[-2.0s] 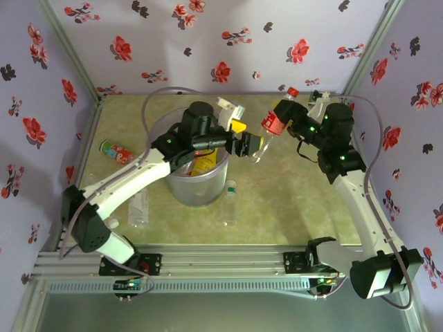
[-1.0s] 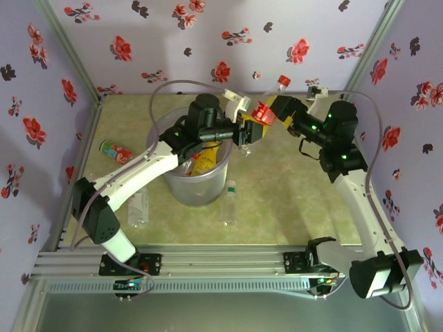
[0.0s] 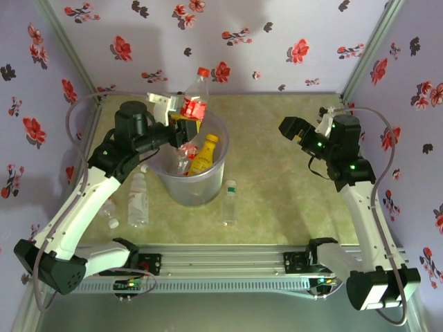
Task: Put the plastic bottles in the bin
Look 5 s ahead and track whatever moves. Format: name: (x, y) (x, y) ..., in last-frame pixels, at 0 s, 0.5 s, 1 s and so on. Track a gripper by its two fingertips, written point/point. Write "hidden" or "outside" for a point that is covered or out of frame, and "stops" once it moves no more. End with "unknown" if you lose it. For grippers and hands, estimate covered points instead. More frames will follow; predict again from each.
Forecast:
red-capped cola bottle: (193, 113) (188, 140) (192, 145) (196, 142) (200, 139) (200, 139) (199, 140) (195, 137) (196, 139) (193, 147) (190, 149)
robot's left gripper: (188, 119)/(198, 121) (183, 145)/(193, 147) (185, 153)/(194, 155) (188, 155)/(197, 157) (197, 148)/(205, 150) (200, 141)/(208, 143) (187, 136)/(205, 142) (194, 126)/(209, 131) (195, 128)/(205, 131) (186, 141)/(195, 142) (189, 138)/(199, 137)
robot's right gripper: (281, 122)/(297, 133) (279, 141)/(297, 153) (278, 141)/(295, 154) (278, 140)/(295, 153) (278, 140)/(295, 153) (278, 140)/(295, 153) (278, 140)/(295, 153) (278, 140)/(296, 152) (278, 140)/(296, 153) (274, 143)/(293, 155) (250, 168)/(271, 176)

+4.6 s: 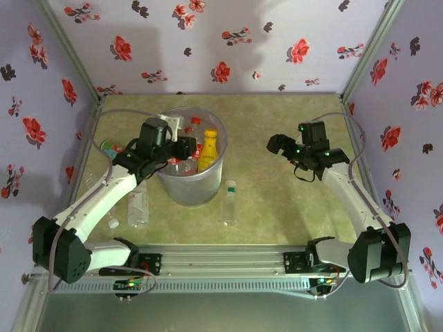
clear bottle with green neck band: (230, 203) (230, 203) (230, 203) (233, 205) (246, 210) (246, 210) (248, 212) (254, 206) (255, 180) (255, 154) (252, 150)
robot's left gripper: (186, 141)/(195, 142) (187, 137)/(201, 137) (181, 130)/(202, 131) (176, 127)/(198, 128) (172, 125)/(195, 126) (171, 126)/(194, 127) (170, 128)/(193, 129) (170, 128)/(193, 129) (176, 116)/(198, 119) (215, 117)/(234, 127) (241, 131)/(259, 141)
robot's right gripper: (271, 145)/(292, 155) (243, 175)/(265, 181) (222, 187)/(242, 194) (226, 195)/(246, 201) (255, 190)/(276, 197) (251, 193)/(269, 200) (253, 196)/(264, 202) (258, 191)/(266, 195) (264, 157)/(272, 162) (260, 119)/(267, 123) (253, 110)/(258, 112)

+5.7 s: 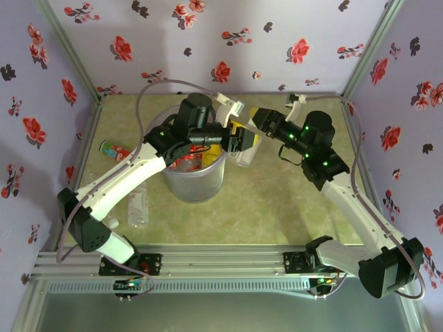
clear bottle with green neck band: (247, 144) (224, 124) (201, 104) (195, 120) (190, 136) (184, 151) (194, 156) stops
robot's left gripper: (247, 130)/(258, 136) (244, 124)/(253, 129) (196, 96)/(208, 98) (171, 129)/(184, 125) (173, 148)/(185, 143) (170, 146)/(191, 139) (172, 128)/(187, 126) (191, 140)/(200, 139) (186, 134)/(204, 133) (130, 128)/(158, 121) (124, 176)/(143, 160)
robot's right gripper: (251, 109)/(257, 111) (266, 104)/(281, 111) (296, 119)/(314, 133) (291, 126)/(310, 140) (289, 128)/(308, 142) (288, 128)/(308, 142) (288, 128)/(308, 142) (288, 130)/(307, 144) stops

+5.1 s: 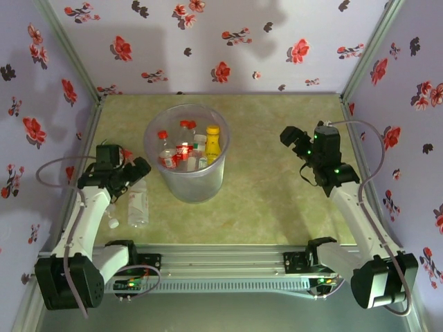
clear bottle with white label: (138, 201) (138, 201) (139, 201) (134, 188) (118, 150) (127, 103) (181, 117) (180, 133) (181, 141) (181, 145) (181, 146)
robot's left gripper: (125, 183)/(144, 167) (125, 199)/(145, 183) (129, 198)/(145, 185) (131, 195)/(144, 185) (95, 144)/(111, 133) (123, 76)/(143, 70) (176, 104)/(194, 103) (174, 123)/(192, 121) (175, 132)/(196, 128) (175, 125)/(193, 123) (169, 129)/(190, 126)
robot's right gripper: (287, 132)/(306, 145) (286, 131)/(305, 145) (288, 131)/(307, 144) (289, 131)/(308, 145) (291, 132)/(310, 146) (292, 133)/(311, 147) stops

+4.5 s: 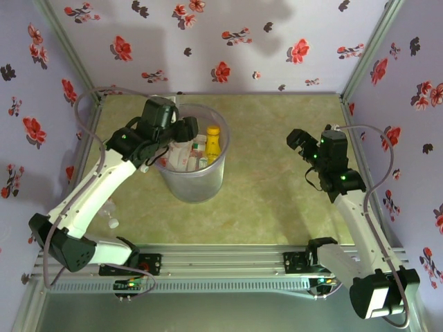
bottle with red and green label: (123, 156) (123, 156) (123, 156) (123, 156) (123, 156) (124, 155) (124, 152) (123, 134) (126, 95) (171, 92) (197, 105)
robot's left gripper: (175, 125)/(192, 123) (169, 129)/(190, 126) (106, 129)/(132, 116) (104, 149)/(121, 130) (110, 155)/(125, 137) (112, 157)/(123, 143) (114, 154)/(121, 144) (108, 127)/(115, 119) (113, 83)/(123, 76) (167, 72)/(179, 72) (199, 90)/(210, 94)
robot's right gripper: (294, 134)/(314, 148) (294, 134)/(313, 148) (291, 134)/(310, 147) (291, 136)/(310, 150) (292, 140)/(310, 153) stops

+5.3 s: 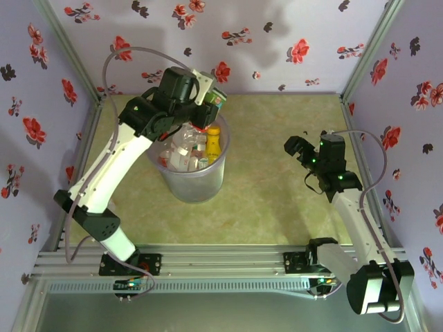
bottle with red and green label: (201, 118) (198, 138) (196, 145) (195, 142) (195, 142) (195, 146) (195, 148) stops
robot's left gripper: (203, 105)/(213, 109) (201, 127)/(210, 130) (197, 133)/(206, 136) (194, 130)/(209, 133) (196, 130)/(207, 133) (192, 129)/(205, 131) (187, 126)/(208, 129) (190, 129)/(198, 129) (197, 135)/(206, 135) (154, 124)/(176, 118) (92, 171)/(109, 150)

